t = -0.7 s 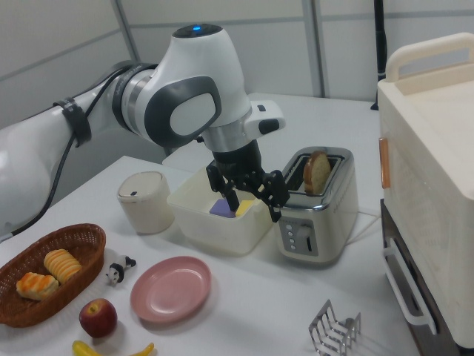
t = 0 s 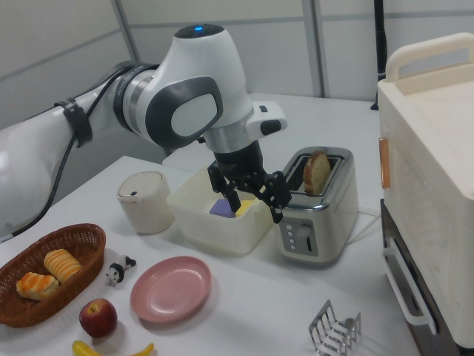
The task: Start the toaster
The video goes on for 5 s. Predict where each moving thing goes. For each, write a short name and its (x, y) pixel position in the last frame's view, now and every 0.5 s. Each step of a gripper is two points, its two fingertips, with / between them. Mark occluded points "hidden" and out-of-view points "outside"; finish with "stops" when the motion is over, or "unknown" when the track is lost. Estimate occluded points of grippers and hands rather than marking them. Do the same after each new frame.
gray toaster lever: (303, 232) (303, 232) (303, 232) (303, 232) (303, 232) (303, 232) (303, 234) (305, 239) (305, 246) (305, 248) (304, 236)
slice of bread: (317, 174) (317, 174) (317, 174) (317, 174) (317, 174) (317, 174) (317, 175) (318, 181) (319, 187) (319, 190) (317, 178)
gripper: (278, 220)/(240, 210) (272, 234)/(252, 228) (265, 234)/(265, 234) (291, 228)/(290, 228) (300, 229)/(299, 228) (306, 229)/(305, 229) (302, 229)/(302, 228) (302, 237)/(302, 237) (305, 251)/(305, 250) (311, 246)/(310, 246) (307, 226)/(304, 225)

